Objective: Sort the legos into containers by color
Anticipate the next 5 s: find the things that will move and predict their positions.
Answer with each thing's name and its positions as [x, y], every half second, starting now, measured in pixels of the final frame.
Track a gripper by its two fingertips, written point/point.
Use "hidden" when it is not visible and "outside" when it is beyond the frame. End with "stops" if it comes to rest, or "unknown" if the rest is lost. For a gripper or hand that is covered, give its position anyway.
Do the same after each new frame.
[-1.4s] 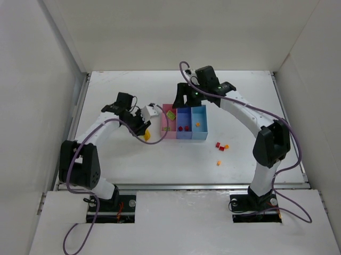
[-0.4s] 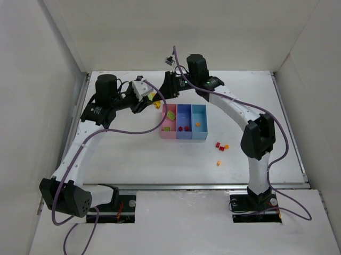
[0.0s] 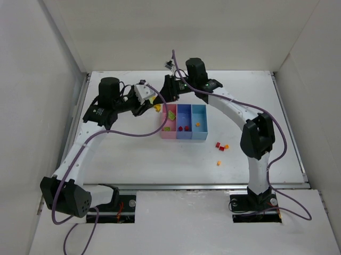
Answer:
large yellow-orange lego brick: [157, 106] [167, 109] [178, 111] [188, 114] [194, 113] [199, 111] [204, 108] [204, 109] [202, 116] stops
small pale green lego piece: [152, 100] [149, 107] [146, 114] [144, 120] stops
robot's left gripper: [150, 98]/[153, 104] [144, 109]/[147, 115] [146, 111]/[149, 117] [143, 112]/[146, 117] [143, 113]/[146, 117] stops
robot's right gripper: [154, 102]/[155, 103] [181, 95]/[184, 97] [173, 102]/[177, 102] [188, 109]/[194, 108] [193, 108]/[199, 108] [196, 106]/[203, 105] [202, 103]/[208, 102] [202, 103]/[208, 102] [199, 112]/[205, 111] stops

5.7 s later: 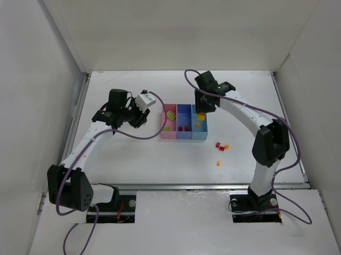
small pale green lego piece: [144, 123] [144, 123] [146, 123] hidden hidden [169, 127] [170, 126] [172, 128] stops
robot's left gripper: [143, 116]/[146, 120] [143, 115]/[146, 120] [143, 116]/[147, 120] [166, 112]/[168, 116] [168, 114]/[174, 123] [165, 112]/[174, 125] [165, 111]/[172, 121] [166, 114]/[170, 119] [160, 104]/[164, 108] [158, 106]/[163, 109] [157, 106]/[162, 110]
robot's right gripper: [198, 112]/[205, 111] [195, 113]/[208, 112] [195, 112]/[210, 111] [204, 105]/[220, 106] [210, 113]/[227, 114] [214, 121]/[230, 123] [213, 120]/[229, 122] [213, 120]/[229, 122] [212, 139]/[222, 140] [210, 140]/[218, 141] [213, 139]/[221, 139]

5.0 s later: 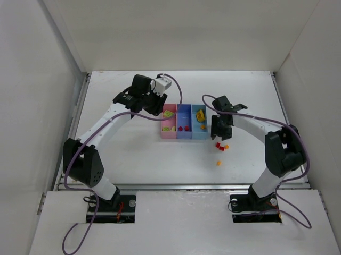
small red lego brick: [217, 145] [217, 145] hidden hidden [182, 122] [180, 125] stops
robot's left gripper: [157, 107]/[162, 110] [157, 107]/[162, 111] [157, 108]/[162, 111] [155, 111]/[160, 114] [153, 110]/[159, 114] [153, 110]/[159, 114] [153, 111]/[158, 115] [152, 113]/[158, 117] stops
robot's right gripper: [213, 139]/[221, 139] [214, 143]/[219, 144] [217, 141]/[219, 141] [196, 106]/[198, 106] [180, 117]/[190, 116] [195, 110]/[206, 110] [229, 144]/[237, 147] [227, 144]/[236, 150] [227, 142]/[234, 148] [221, 141]/[228, 145] [218, 140]/[219, 140]

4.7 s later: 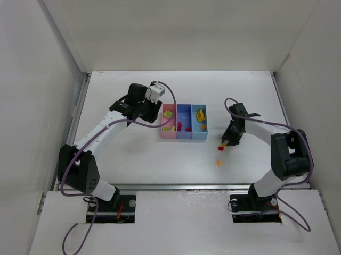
small orange lego piece: [223, 145] [222, 146] [221, 145] [219, 143] [213, 135] [208, 126] [204, 123] [199, 124] [199, 126] [200, 130] [200, 130]
robot's right gripper: [223, 142]/[226, 144] [218, 140]/[222, 141] [218, 143]/[224, 145] [219, 144]/[221, 145] [218, 119]/[220, 119] [202, 121]/[207, 121] [193, 122]/[206, 121] [194, 123]/[203, 121] [196, 122]/[202, 121] [198, 122]/[199, 122] [205, 121]/[219, 121]

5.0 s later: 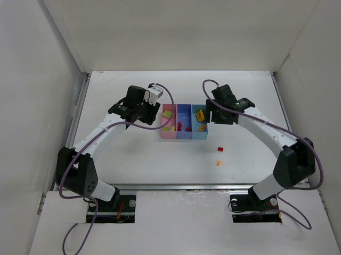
small red lego brick: [221, 149] [222, 148] [222, 147] hidden hidden [189, 128] stops
small orange lego piece: [218, 163] [218, 163] [218, 163] [218, 163] [218, 163] [218, 163] [218, 163] [218, 163] hidden hidden [201, 126]
robot's right gripper: [207, 121]/[221, 122] [216, 149]/[228, 151] [219, 149]/[223, 150] [208, 114]/[212, 114] [187, 121]/[190, 120] [184, 120]/[188, 119] [200, 119]/[214, 119] [218, 161]/[230, 163] [220, 164]/[220, 164] [216, 135]/[217, 135] [203, 125]/[205, 125]

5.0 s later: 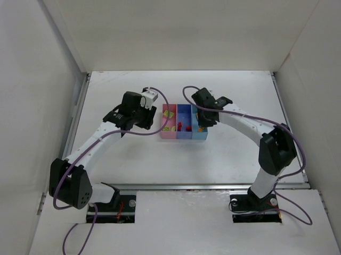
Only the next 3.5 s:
small orange lego piece: [201, 126] [201, 123] [201, 120] [201, 121] [194, 124] stops
robot's left gripper: [145, 119]/[152, 122] [145, 119]/[152, 122] [145, 119]/[152, 123] [145, 120]/[152, 123] [145, 120]/[152, 123] [143, 119]/[151, 123] [118, 113]/[134, 113] [114, 112]/[130, 111]
robot's right gripper: [203, 125]/[205, 125] [197, 120]/[207, 119] [198, 120]/[206, 119] [197, 120]/[208, 119] [200, 121]/[203, 120] [224, 102]/[242, 108] [279, 99]/[295, 115] [276, 98]/[292, 114]

